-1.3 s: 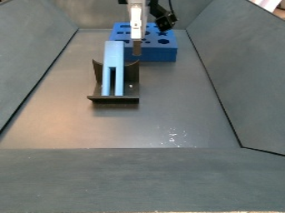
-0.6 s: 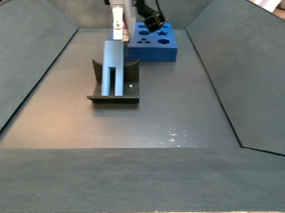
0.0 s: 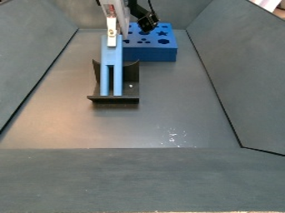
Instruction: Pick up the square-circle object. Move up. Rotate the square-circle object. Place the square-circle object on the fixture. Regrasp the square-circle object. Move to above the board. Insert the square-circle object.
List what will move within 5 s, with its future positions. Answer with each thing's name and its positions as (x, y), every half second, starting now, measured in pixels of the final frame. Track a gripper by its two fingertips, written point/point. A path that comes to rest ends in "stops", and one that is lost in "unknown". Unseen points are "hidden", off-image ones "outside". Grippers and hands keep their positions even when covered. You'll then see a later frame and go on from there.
light blue two-pronged square-circle peg: (111, 64) (106, 44) (98, 20) (90, 4) (132, 2) hidden hidden hidden hidden hidden hidden
gripper: (116, 53)/(112, 45) (111, 35)/(107, 26) (104, 6)/outside outside outside outside outside outside outside outside outside

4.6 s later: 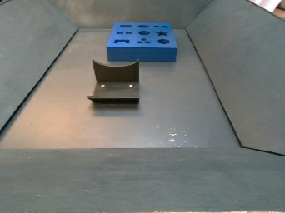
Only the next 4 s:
light blue two-pronged square-circle peg: hidden hidden (157, 3) (158, 4) (158, 5) (159, 7) (159, 9) (163, 13) (159, 20)
gripper: outside outside outside outside outside outside outside outside (159, 3)/(158, 6)

